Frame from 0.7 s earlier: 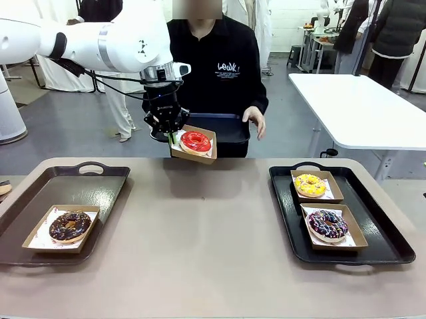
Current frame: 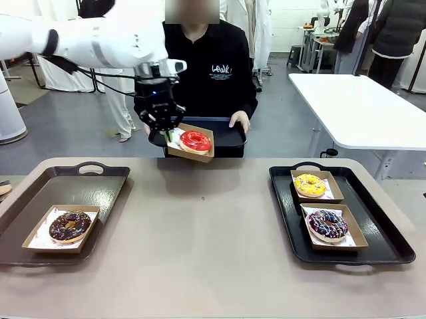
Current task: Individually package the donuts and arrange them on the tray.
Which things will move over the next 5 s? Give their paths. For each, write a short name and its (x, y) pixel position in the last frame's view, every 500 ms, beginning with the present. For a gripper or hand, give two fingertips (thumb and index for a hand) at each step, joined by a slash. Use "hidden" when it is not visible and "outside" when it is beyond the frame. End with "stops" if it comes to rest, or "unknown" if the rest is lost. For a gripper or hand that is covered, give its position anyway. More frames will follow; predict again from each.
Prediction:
red glazed donut in paper box: (191, 143) (128, 149) (83, 157) (82, 162) (87, 165) (90, 170) (91, 179) (90, 185) stops
small black serving tray: (198, 132) (201, 132) (211, 130) (239, 122) (270, 113) (302, 105) (328, 106) (345, 110) (356, 115) (362, 118) (362, 118)
hand on the left: (152, 127)/(149, 135) (156, 129)/(152, 137) (170, 130)/(167, 140) (214, 125)/(212, 134) (262, 117)/(261, 126) (309, 111)/(310, 119) (341, 115)/(339, 121) (358, 122)/(353, 126) (367, 127)/(367, 132) (373, 130)/(379, 136) (373, 130)/(379, 136)
hand on the right: (230, 126)/(245, 133) (232, 125)/(247, 131) (239, 122)/(255, 126) (255, 113)/(269, 115) (270, 102)/(283, 103) (286, 94)/(297, 94) (300, 95)/(311, 96) (314, 98)/(325, 98) (325, 101)/(337, 101) (334, 104)/(345, 103) (341, 105)/(348, 102)
robot's left gripper: (170, 142)/(170, 142) (103, 138)/(102, 138) (57, 155)/(57, 155) (60, 159)/(59, 159) (59, 159)/(58, 159) (71, 167)/(70, 167) (71, 179)/(71, 179) (85, 179)/(58, 178) (83, 178)/(59, 176) (84, 164)/(63, 168) (21, 129)/(11, 147)

